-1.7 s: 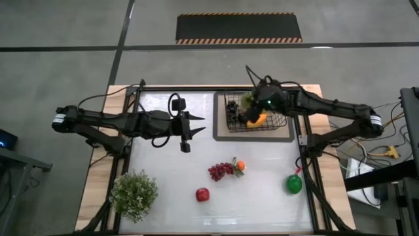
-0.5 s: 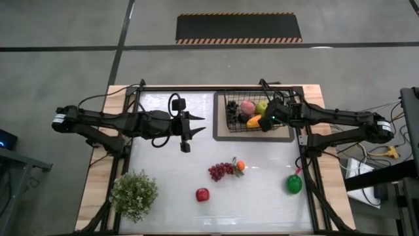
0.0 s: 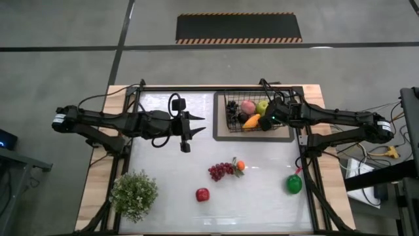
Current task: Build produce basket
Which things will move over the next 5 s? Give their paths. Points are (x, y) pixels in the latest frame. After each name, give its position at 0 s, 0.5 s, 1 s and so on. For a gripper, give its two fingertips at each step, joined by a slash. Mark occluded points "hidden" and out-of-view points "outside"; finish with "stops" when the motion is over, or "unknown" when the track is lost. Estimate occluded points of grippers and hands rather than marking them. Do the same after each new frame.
robot's left gripper: (204, 119)/(205, 125) (205, 120)/(205, 126) (204, 122)/(205, 128) (203, 128)/(204, 134) (205, 132)/(206, 137) stops
robot's right gripper: (266, 114)/(273, 111) (262, 111)/(265, 108) (263, 110)/(263, 110) (263, 106)/(263, 106) (252, 130)/(252, 130) (252, 150)/(252, 149) (246, 161)/(252, 155) (239, 168)/(244, 161) (240, 168)/(243, 163) (241, 167)/(243, 163) (244, 157)/(247, 154)

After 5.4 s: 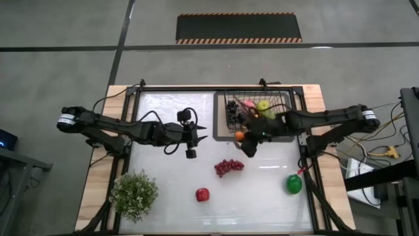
small orange with leaves: (239, 138) (238, 113) (241, 103) (240, 103) stops
robot's left gripper: (206, 129)/(207, 135) (206, 125)/(207, 130) (206, 125)/(207, 130) (206, 125)/(207, 130) (205, 126)/(206, 132) (204, 132)/(206, 137) (210, 142)/(211, 147) stops
robot's right gripper: (240, 140)/(242, 137) (239, 112)/(242, 110) (243, 106)/(245, 104) (241, 105)/(245, 102) (241, 103)/(246, 99) (240, 115)/(243, 110) (240, 153)/(239, 145) (230, 173)/(228, 166) (224, 175)/(222, 170) (223, 172)/(221, 168) (223, 171)/(223, 169)

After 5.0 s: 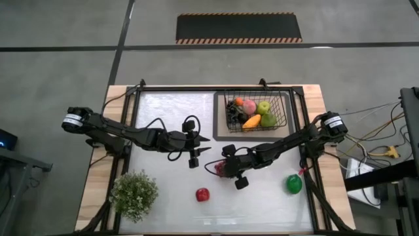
bunch of red grapes: (228, 167) (228, 167) (228, 167) (228, 168) (227, 168) (227, 165) (224, 155) (240, 112) (257, 105) (270, 107) (270, 106)
robot's left gripper: (210, 142)/(211, 147) (210, 141)/(211, 147) (209, 139)/(210, 145) (210, 139)/(211, 145) (210, 139)/(210, 145) (210, 139)/(210, 145) (208, 133)/(209, 139) (205, 129)/(206, 135) stops
robot's right gripper: (223, 171)/(223, 169) (223, 170)/(223, 170) (226, 164)/(226, 164) (226, 173)/(223, 165) (224, 172)/(222, 169) (223, 171)/(223, 171) (222, 159)/(222, 159) (239, 108)/(239, 108) (260, 95)/(260, 95) (265, 96)/(265, 96) (264, 97)/(267, 95)

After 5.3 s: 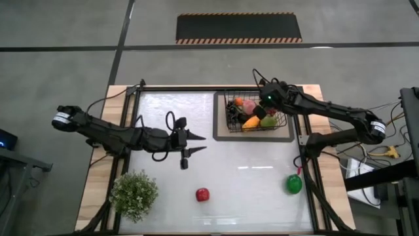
red apple: (202, 195) (202, 195) (202, 195) (202, 195) (203, 194) (205, 190) (207, 173) (212, 149) (216, 136) (216, 130) (214, 126)
robot's left gripper: (206, 139)/(206, 145) (210, 164)/(210, 170) (204, 188)/(204, 194) (201, 188)/(200, 203) (202, 188)/(201, 203) (203, 188)/(203, 198) (209, 170)/(209, 180) (209, 143)/(210, 153) (218, 133)/(219, 143) (215, 126)/(216, 133) (215, 123)/(215, 131)
robot's right gripper: (261, 99)/(264, 95) (250, 124)/(251, 121) (245, 145)/(245, 143) (242, 152)/(243, 149) (242, 152)/(242, 150) (242, 152)/(242, 150) (237, 155)/(237, 152) (233, 151)/(233, 143) (228, 144)/(229, 134) (226, 140)/(229, 124) (217, 137)/(222, 121)

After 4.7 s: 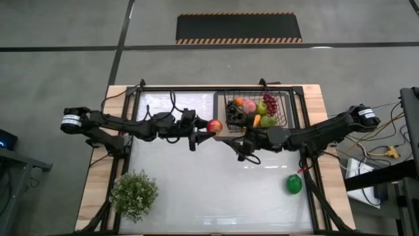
red apple: (215, 127) (214, 126) (214, 126) (217, 122) (227, 111) (237, 109) (241, 116) (239, 119) (239, 123) stops
robot's left gripper: (215, 124)/(216, 132) (215, 123)/(215, 131) (214, 123)/(215, 131) (214, 120)/(215, 133) (212, 112)/(214, 126) stops
robot's right gripper: (223, 139)/(226, 123) (214, 135)/(219, 120) (214, 132)/(217, 121) (214, 131)/(218, 120) (225, 114)/(231, 103) (236, 115)/(241, 107) (240, 121)/(245, 114) (237, 124)/(242, 118) (237, 124)/(242, 116) (242, 118)/(243, 117) (241, 117)/(241, 117)

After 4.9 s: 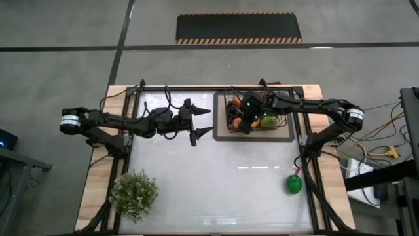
glossy green avocado: (294, 184) (294, 184) (294, 184) (294, 184) (294, 184) (294, 184) (293, 184) (293, 185) (294, 185) (283, 188) (254, 158)
robot's right gripper: (241, 119)/(241, 119) (247, 115)/(247, 115) (255, 152)/(255, 151) (278, 184)/(278, 184) (291, 187)/(294, 186) (287, 187)/(302, 183) (286, 187)/(300, 183) (287, 185)/(301, 182) (288, 186)/(299, 183) (282, 188)/(292, 185) (248, 163)/(256, 159)

